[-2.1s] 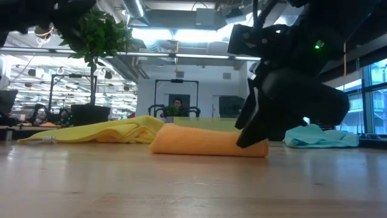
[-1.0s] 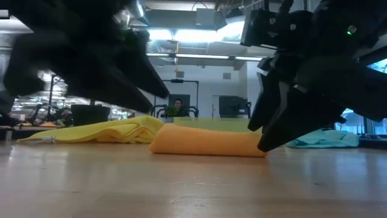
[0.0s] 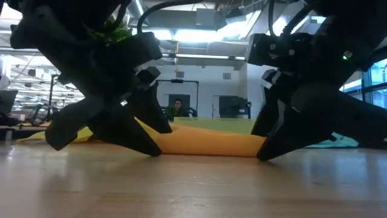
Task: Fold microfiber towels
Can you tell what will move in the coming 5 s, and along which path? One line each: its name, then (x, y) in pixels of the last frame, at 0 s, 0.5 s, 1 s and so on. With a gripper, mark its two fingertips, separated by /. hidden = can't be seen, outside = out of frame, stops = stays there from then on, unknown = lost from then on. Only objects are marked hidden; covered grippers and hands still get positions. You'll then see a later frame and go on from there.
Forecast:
orange microfiber towel: (207, 142) (209, 122) (212, 103) (212, 89) (213, 90) (218, 111) (216, 120) (215, 120) (215, 119) (215, 121) (216, 123)
robot's left gripper: (167, 142)/(156, 161) (166, 148)/(162, 155) (176, 110)/(176, 110) (188, 65)/(188, 65) (193, 77)/(193, 77) (200, 98)/(200, 98) (198, 112)/(198, 112) (200, 108)/(200, 108) (199, 106)/(199, 106) (196, 113)/(195, 113) (194, 112)/(192, 116)
robot's right gripper: (260, 160)/(253, 140) (260, 161)/(256, 152) (253, 125)/(253, 124) (245, 69)/(245, 69) (235, 77)/(235, 77) (237, 99)/(237, 98) (236, 110)/(236, 110) (237, 111)/(237, 110) (237, 107)/(237, 107) (242, 116)/(242, 116) (244, 118)/(244, 116)

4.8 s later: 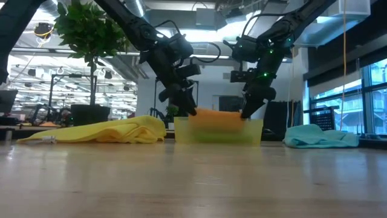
orange microfiber towel: (216, 122) (215, 124) (213, 126) stops
robot's left gripper: (197, 112)/(195, 114) (189, 79)/(188, 82) (172, 43)/(167, 39) (146, 27)/(145, 22) (145, 29)/(144, 24) stops
robot's right gripper: (243, 119)/(242, 118) (245, 101)/(245, 98) (244, 59)/(242, 62) (257, 34)/(255, 37) (251, 50)/(249, 53) (252, 46)/(249, 50) (261, 50)/(257, 56) (262, 50)/(258, 56) (261, 52)/(256, 57) (260, 54)/(256, 58) (278, 89)/(278, 90)

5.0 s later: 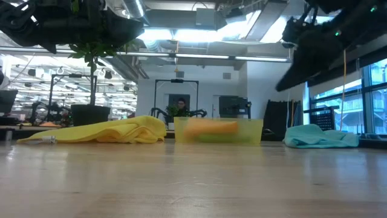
teal microfiber towel: (320, 137) (320, 137) (320, 137) (320, 137) (320, 138) (319, 138) (296, 124) (256, 101) (236, 125) (236, 147) (237, 150)
robot's left gripper: (145, 31)/(144, 26) (145, 31)/(144, 26) (145, 31)/(144, 26) (145, 31)/(144, 26) (145, 31)/(144, 26) (145, 31)/(144, 26) (145, 31)/(144, 26) (145, 31)/(144, 26) (145, 31)/(144, 26) (145, 30)/(144, 25) (147, 26)/(144, 16)
robot's right gripper: (278, 89)/(278, 90) (302, 125)/(304, 123) (291, 132)/(293, 130) (285, 132)/(293, 129) (292, 138)/(304, 137) (287, 147)/(295, 146) (283, 141)/(283, 141) (235, 17)/(235, 17) (252, 45)/(252, 45) (299, 130)/(292, 135) (291, 128)/(280, 136)

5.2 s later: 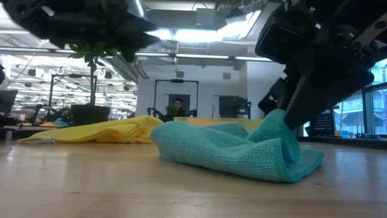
teal microfiber towel: (238, 150) (238, 150) (238, 150) (237, 149) (234, 140) (226, 125) (222, 121) (221, 120) (221, 118) (221, 120) (224, 129)
robot's left gripper: (160, 39)/(157, 29) (213, 89)/(211, 85) (240, 120)/(239, 116) (235, 130)/(232, 127) (237, 116)/(236, 116) (213, 68)/(213, 68) (214, 60)/(214, 60) (214, 59)/(214, 59) (215, 54)/(215, 54) (217, 53)/(217, 53) (223, 14)/(219, 8)
robot's right gripper: (287, 123)/(276, 131) (291, 124)/(279, 132) (291, 124)/(280, 132) (291, 124)/(279, 132) (293, 126)/(281, 134) (310, 130)/(296, 138) (269, 54)/(267, 59) (268, 75)/(263, 83) (261, 81)/(258, 85) (259, 73)/(258, 73) (253, 64)/(253, 65)

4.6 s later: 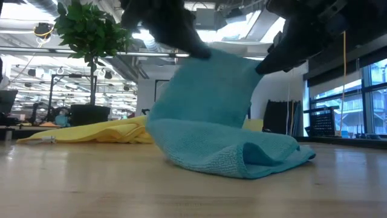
teal microfiber towel: (221, 120) (224, 131) (226, 134) (226, 134) (225, 134) (225, 134) (225, 134) (225, 133) (225, 134) (223, 133) (221, 132)
robot's left gripper: (210, 56)/(209, 56) (227, 24)/(223, 19) (243, 50)/(240, 43) (263, 59)/(259, 50) (253, 64)/(246, 52) (249, 55)/(244, 46) (252, 59)/(248, 51) (250, 51)/(246, 46) (250, 52)/(250, 52) (221, 58)/(221, 58) (215, 54)/(215, 54)
robot's right gripper: (258, 72)/(258, 72) (253, 63)/(253, 64) (250, 59)/(250, 60) (250, 58)/(250, 58) (252, 59)/(251, 59) (255, 60)/(254, 60) (254, 58)/(253, 58) (254, 57)/(253, 58) (253, 59)/(253, 59) (283, 69)/(276, 78) (285, 132)/(281, 137)

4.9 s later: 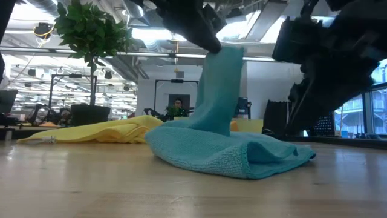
teal microfiber towel: (221, 131) (222, 132) (222, 133) (223, 129) (224, 116) (224, 98) (218, 75) (210, 64) (213, 59) (194, 64) (209, 96)
robot's left gripper: (217, 52)/(217, 52) (214, 55)/(214, 55) (216, 54)/(216, 54) (216, 55)/(216, 55) (219, 40)/(219, 40) outside outside outside outside outside outside
robot's right gripper: (292, 129)/(285, 135) (284, 145)/(280, 153) (287, 143)/(280, 155) (287, 133)/(278, 147) (269, 108)/(269, 109) (281, 38)/(281, 38) outside/(276, 0) outside outside outside outside

